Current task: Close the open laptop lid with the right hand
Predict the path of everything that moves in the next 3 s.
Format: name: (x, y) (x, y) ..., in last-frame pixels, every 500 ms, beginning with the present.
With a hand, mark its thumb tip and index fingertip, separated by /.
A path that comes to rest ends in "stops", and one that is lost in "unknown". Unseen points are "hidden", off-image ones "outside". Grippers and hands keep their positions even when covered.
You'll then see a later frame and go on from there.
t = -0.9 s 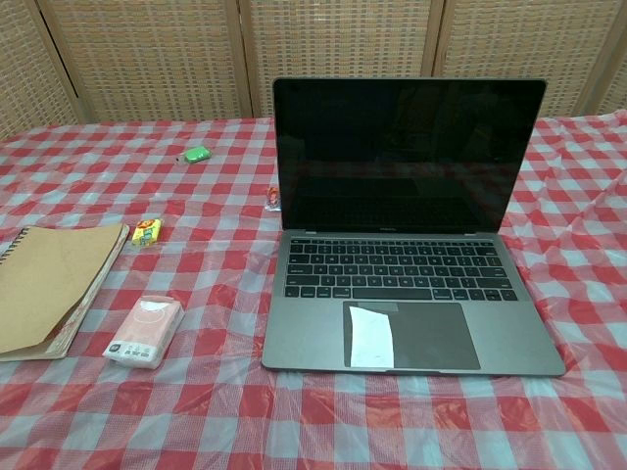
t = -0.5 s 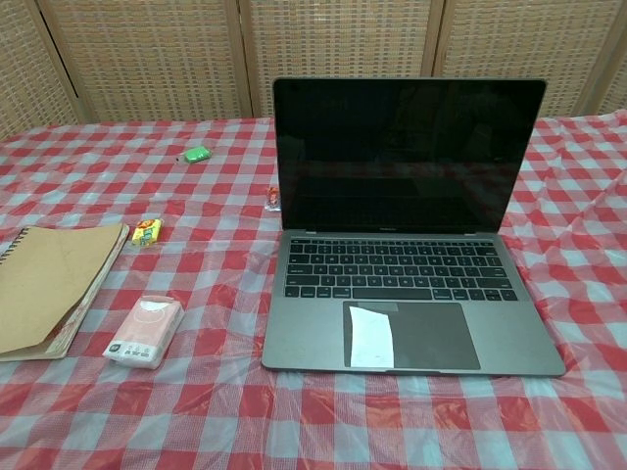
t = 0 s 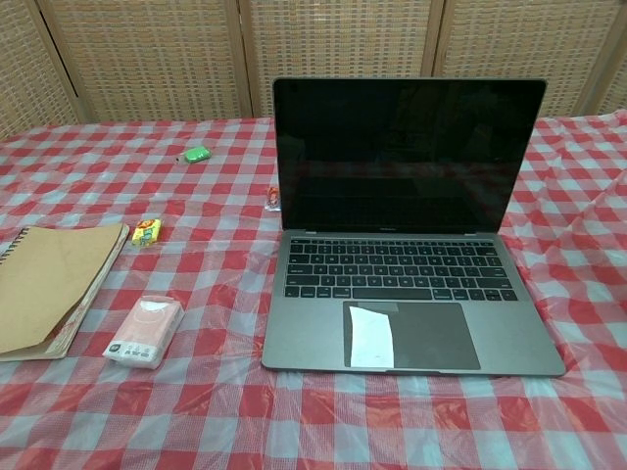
gray laptop: (408, 229) (408, 229) (408, 232) (410, 245) (410, 290) (412, 302) (407, 303)
right robot hand: outside (508, 4)/(458, 23) (493, 45)/(454, 68) (484, 89)/(454, 119) (500, 151)/(488, 198) (521, 226)/(516, 276) (548, 297)/(546, 342)

